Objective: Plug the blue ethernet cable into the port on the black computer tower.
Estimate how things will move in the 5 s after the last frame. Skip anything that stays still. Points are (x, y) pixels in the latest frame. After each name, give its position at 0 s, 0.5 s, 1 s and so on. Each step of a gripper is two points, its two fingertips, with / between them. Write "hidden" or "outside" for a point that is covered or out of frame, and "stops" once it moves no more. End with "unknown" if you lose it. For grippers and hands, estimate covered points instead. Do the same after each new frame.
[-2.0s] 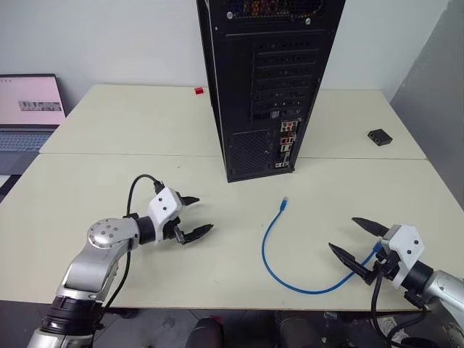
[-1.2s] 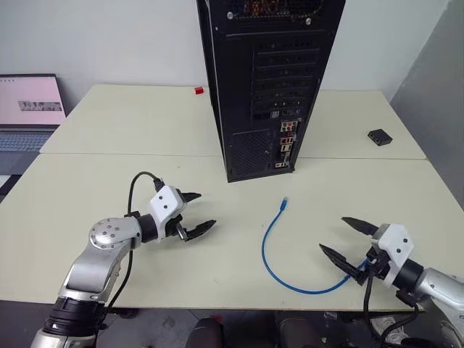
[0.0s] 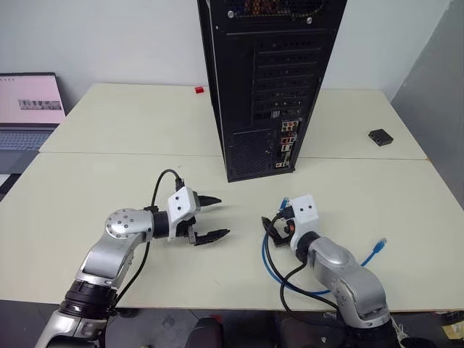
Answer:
blue ethernet cable: (309, 258) (316, 263) (330, 266) (334, 260) (332, 258) (332, 257) (333, 258) (334, 259) (334, 259) (334, 259) (336, 254)
left gripper: (222, 201)/(231, 231) (224, 197)/(234, 227) (231, 194)/(237, 225) (241, 199)/(240, 230) (243, 210)/(242, 229) (242, 213)/(243, 222) (243, 213)/(243, 225) (248, 211)/(245, 225) (248, 214)/(246, 224) (249, 217)/(247, 223) (257, 204)/(254, 212)
right gripper: (262, 217)/(286, 208) (274, 211)/(281, 209) (277, 216)/(280, 213) (262, 220)/(263, 216) (258, 221)/(259, 217) (257, 220)/(259, 217) (258, 222)/(259, 219) (259, 227)/(260, 222) (258, 229)/(261, 220) (257, 232)/(262, 218) (268, 204)/(280, 185)

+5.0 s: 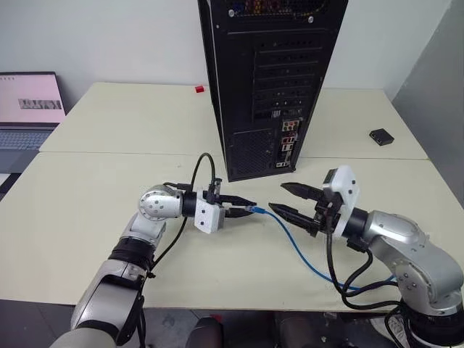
blue ethernet cable: (336, 254) (339, 244) (337, 238) (334, 235) (335, 235) (339, 234) (343, 233) (348, 223) (346, 218) (344, 217) (343, 217)
left gripper: (257, 204)/(254, 212) (255, 189)/(252, 197) (252, 184)/(248, 193) (250, 180)/(246, 190) (247, 178)/(246, 191) (239, 173)/(245, 192) (231, 167)/(244, 194) (232, 169)/(256, 191) (230, 168)/(258, 188) (224, 163)/(252, 183) (220, 161)/(249, 182)
right gripper: (268, 204)/(280, 185) (260, 202)/(268, 184) (251, 201)/(259, 185) (248, 196)/(254, 186) (252, 190)/(256, 185) (259, 186)/(263, 181) (267, 182)/(270, 177) (286, 159)/(290, 156) (286, 147)/(291, 145) stops

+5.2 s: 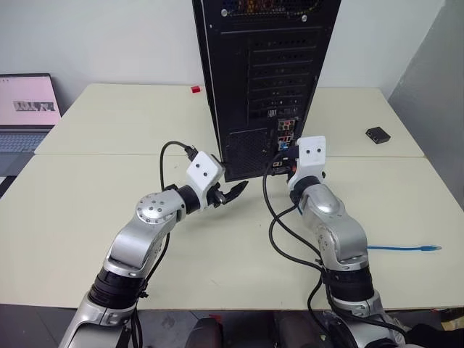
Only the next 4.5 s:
blue ethernet cable: (342, 217) (342, 216) (340, 214) (339, 213) (338, 213) (338, 213) (337, 212) (332, 209) (330, 208) (334, 211)
left gripper: (219, 160)/(248, 181) (218, 160)/(247, 181) (218, 159)/(247, 181) (218, 159)/(247, 181) (218, 159)/(247, 181) (218, 159)/(247, 181) (218, 159)/(246, 181) (218, 159)/(246, 181) (218, 159)/(246, 180) (210, 153)/(240, 177)
right gripper: (283, 150)/(288, 148) (284, 150)/(288, 148) (282, 147)/(287, 145) (280, 147)/(285, 145) (278, 146)/(283, 144) (279, 146)/(283, 144) (279, 145)/(283, 143) (273, 143)/(278, 141) (268, 143)/(279, 140) (277, 153)/(305, 144)

